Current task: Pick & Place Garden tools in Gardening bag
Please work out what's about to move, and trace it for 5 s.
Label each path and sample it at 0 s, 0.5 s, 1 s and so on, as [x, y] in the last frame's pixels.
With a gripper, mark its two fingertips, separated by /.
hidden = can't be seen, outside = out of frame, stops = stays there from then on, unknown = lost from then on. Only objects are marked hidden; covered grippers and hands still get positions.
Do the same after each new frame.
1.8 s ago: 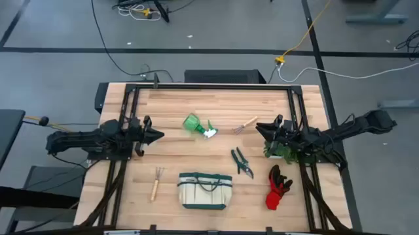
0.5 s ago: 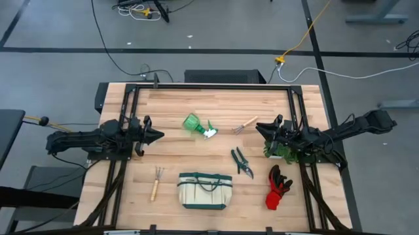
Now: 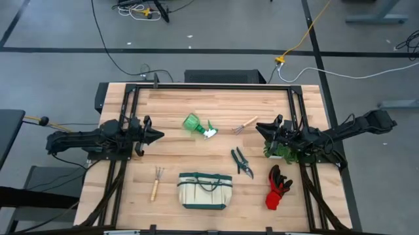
robot's left gripper: [164, 134]/[164, 135] [164, 132]/[164, 133] [164, 134]/[164, 134] [164, 133]/[163, 133] [163, 136]/[162, 137] [164, 137]/[164, 138] [182, 151]/[182, 154] [190, 163]/[188, 168] [188, 168]/[187, 173] [188, 168]/[187, 172] [188, 172]/[187, 176]

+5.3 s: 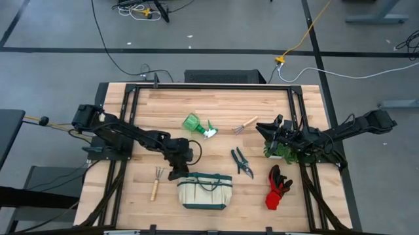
cream and green gardening bag: [205, 191] [204, 192] [204, 193] [204, 186] [200, 163] [198, 153] [198, 147] [207, 162] [212, 164] stops
robot's left gripper: [188, 173]/[187, 178] [188, 178]/[187, 182] [187, 180]/[187, 180] [188, 174]/[188, 174] [184, 156]/[184, 156] [188, 143]/[188, 143] [192, 162]/[192, 162] [191, 174]/[191, 174] [191, 165]/[191, 165] [193, 162]/[192, 162] [193, 161]/[192, 162]
robot's right gripper: [255, 127]/[256, 124] [255, 127]/[256, 124] [255, 127]/[256, 124] [255, 127]/[256, 124] [255, 127]/[256, 124] [255, 127]/[256, 124] [255, 127]/[256, 124] [254, 129]/[254, 126] [229, 133]/[230, 130] [216, 139]/[217, 136] [218, 151]/[219, 147]

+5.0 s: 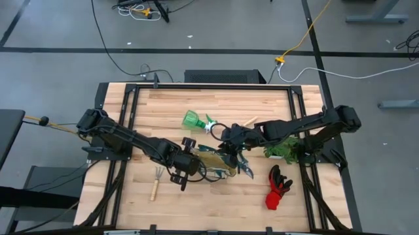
robot's left gripper: [193, 161]/[192, 162] [193, 161]/[193, 162] [193, 161]/[193, 162] [194, 162]/[193, 162] [192, 169]/[192, 169] [189, 177]/[189, 177] [191, 176]/[191, 176] [193, 169]/[192, 171] [193, 164]/[192, 166] [197, 165]/[196, 169] [206, 161]/[204, 169]
robot's right gripper: [218, 151]/[219, 147] [216, 154]/[217, 151] [214, 156]/[215, 153] [213, 157]/[214, 154] [214, 149]/[214, 149] [215, 142]/[215, 142] [214, 141]/[214, 141] [215, 142]/[215, 142] stops

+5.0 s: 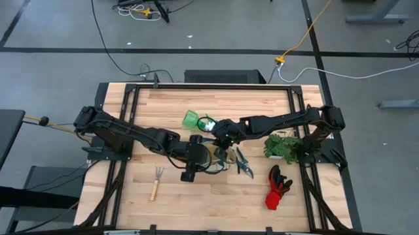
robot's left gripper: [206, 161]/[204, 169] [211, 162]/[209, 170] [212, 160]/[211, 168] [210, 158]/[209, 166] [211, 161]/[210, 167] [211, 172]/[211, 173] [205, 187]/[205, 187] [204, 187]/[204, 187] [206, 182]/[205, 184] [206, 180]/[204, 186] [205, 181]/[203, 187]

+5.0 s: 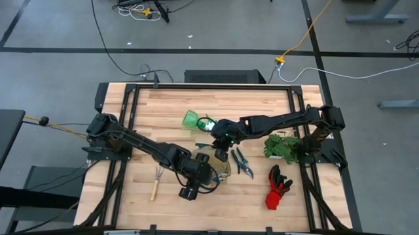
robot's left gripper: [205, 181]/[203, 187] [205, 171]/[203, 178] [194, 144]/[193, 150] [183, 117]/[183, 123] [187, 111]/[185, 117] [192, 114]/[190, 118] [197, 112]/[196, 117] [200, 114]/[198, 119] [204, 120]/[202, 124] [204, 120]/[201, 127] [205, 122]/[201, 130]
robot's right gripper: [212, 147]/[213, 144] [210, 146]/[211, 143] [217, 137]/[218, 134] [219, 137]/[220, 134] [221, 139]/[222, 135] [224, 142]/[225, 139] stops

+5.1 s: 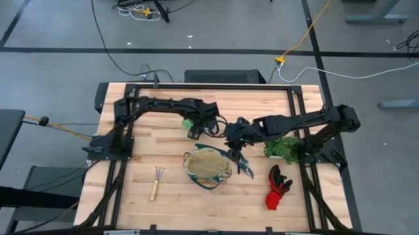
green spray bottle: [198, 123] [194, 119] [190, 116] [189, 118] [192, 128] [192, 144] [192, 154] [195, 161] [200, 162] stops
robot's left gripper: [203, 122]/[200, 130] [199, 125]/[197, 130] [194, 121]/[192, 126] [198, 110]/[197, 117] [201, 126]/[198, 133] [199, 141]/[197, 149] [197, 149]/[194, 157] [200, 156]/[197, 164] [207, 160]/[204, 168] [207, 160]/[205, 167] [204, 157]/[202, 165]
robot's right gripper: [225, 144]/[226, 140] [225, 144]/[226, 141] [225, 144]/[226, 140] [225, 144]/[226, 140] [228, 142]/[229, 138] [234, 141]/[235, 138] [237, 140]/[238, 137] [236, 139]/[237, 135] stops

